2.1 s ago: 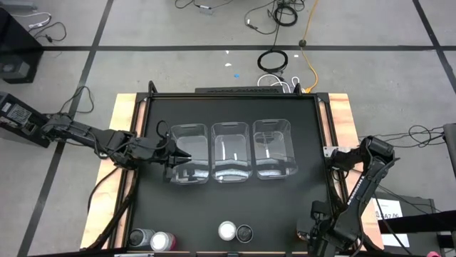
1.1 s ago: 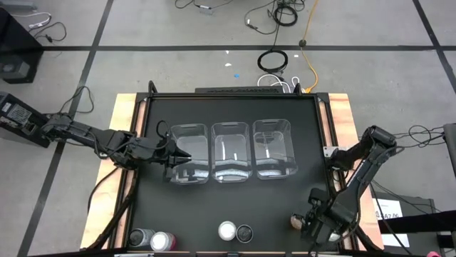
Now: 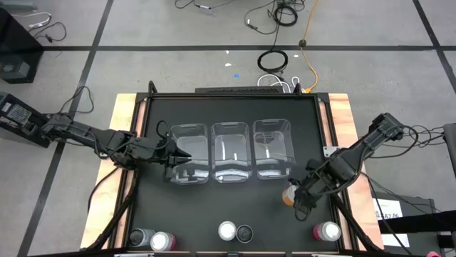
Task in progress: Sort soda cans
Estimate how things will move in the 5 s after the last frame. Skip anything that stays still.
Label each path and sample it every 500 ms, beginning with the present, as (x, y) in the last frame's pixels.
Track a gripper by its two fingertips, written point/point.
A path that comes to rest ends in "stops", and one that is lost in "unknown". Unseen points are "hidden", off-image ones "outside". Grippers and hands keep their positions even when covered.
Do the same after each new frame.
orange bottle with white cap: (291, 196) (287, 181) (283, 166) (279, 151) (278, 145) (276, 143) (276, 140) (276, 138) (276, 138) (276, 136) (277, 133)
right gripper: (290, 181)/(294, 203) (286, 168)/(290, 188) (281, 155)/(287, 173) (277, 142)/(283, 159) (275, 137)/(281, 152) (273, 135)/(279, 148) (273, 133)/(279, 144) (274, 131)/(279, 141) (272, 131)/(281, 143) (273, 129)/(283, 142) (278, 124)/(287, 136)

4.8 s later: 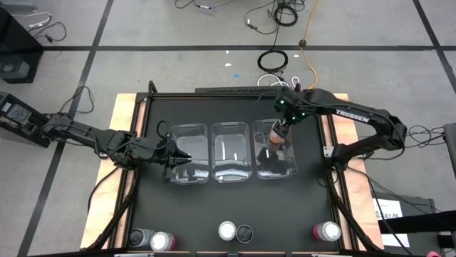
right gripper: (274, 126)/(284, 138) (283, 121)/(291, 133) (284, 127)/(293, 140) (279, 136)/(291, 150) (274, 146)/(286, 159) (270, 156)/(280, 169) (257, 156)/(268, 168) (254, 159)/(264, 171) (276, 176)/(286, 188) (294, 190)/(300, 207) (312, 203)/(313, 226)

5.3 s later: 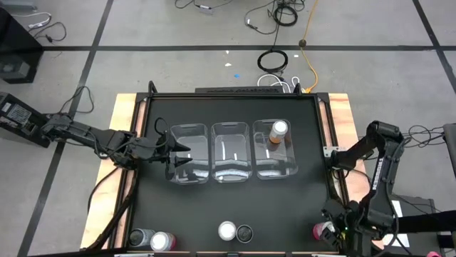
red bottle with white cap: (326, 231) (326, 231) (326, 231) (314, 216) (303, 201) (292, 186) (256, 158) (238, 139) stops
left gripper: (191, 149)/(192, 158) (191, 149)/(192, 158) (191, 149)/(192, 158) (191, 149)/(192, 158) (191, 149)/(192, 158) (191, 149)/(192, 158) (183, 144)/(184, 154) (177, 140)/(178, 151) stops
right gripper: (322, 211)/(321, 237) (321, 216)/(322, 241) (319, 221)/(321, 243) (310, 204)/(311, 227) (301, 188)/(301, 211) (292, 171)/(291, 196) (256, 148)/(258, 167) (238, 133)/(237, 148) (239, 130)/(232, 144) (242, 130)/(231, 144) (244, 129)/(231, 144)

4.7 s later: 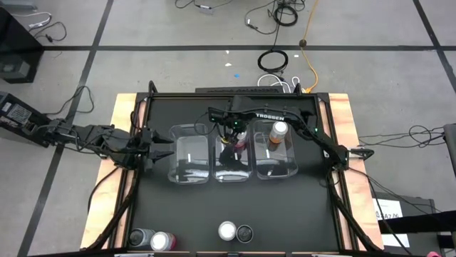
left gripper: (175, 141)/(175, 153) (175, 141)/(175, 153) (175, 141)/(175, 153) (175, 141)/(175, 153) (175, 141)/(175, 153) (175, 141)/(175, 153) (174, 143)/(174, 153) (174, 140)/(174, 155) (173, 145)/(172, 162) (171, 152)/(170, 169) (170, 158)/(167, 177)
right gripper: (243, 130)/(231, 144) (245, 128)/(231, 144) (247, 136)/(237, 154) (248, 149)/(245, 171) (249, 163)/(254, 188) (258, 173)/(255, 193) (256, 173)/(254, 191) (256, 174)/(254, 193) (259, 174)/(257, 193) (262, 175)/(261, 194) (266, 175)/(264, 194)

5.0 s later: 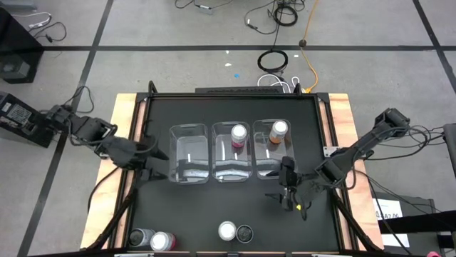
left gripper: (170, 158)/(167, 177) (166, 182)/(157, 197) (162, 205)/(146, 217) (160, 218)/(140, 228) (158, 217)/(137, 229) (150, 223)/(131, 237) (145, 227)/(129, 243) (144, 228)/(131, 246) (145, 228)/(133, 247) (144, 230)/(136, 247) (143, 231)/(137, 246)
right gripper: (266, 175)/(264, 194) (270, 180)/(274, 199) (273, 184)/(284, 205) (276, 187)/(289, 208) stops

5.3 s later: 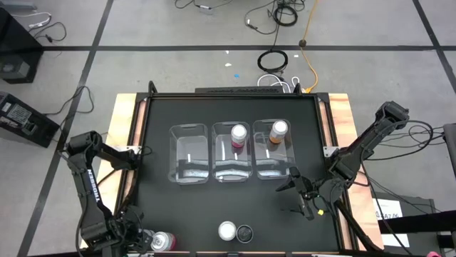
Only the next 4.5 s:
silver-blue can: (142, 238) (136, 217) (144, 194) (160, 170) (176, 147) (186, 138) (193, 139) (199, 139) stops
left gripper: (143, 231)/(137, 246) (139, 210)/(133, 224) (147, 188)/(140, 202) (164, 166)/(155, 179) (180, 144)/(170, 157) (191, 136)/(181, 147) (197, 136)/(189, 147) (203, 136)/(196, 146) (205, 135)/(199, 146) (206, 135)/(199, 146)
right gripper: (276, 190)/(289, 210) (276, 190)/(289, 210) (275, 188)/(288, 208) (274, 185)/(285, 205) (273, 181)/(283, 202) (273, 179)/(282, 200) stops

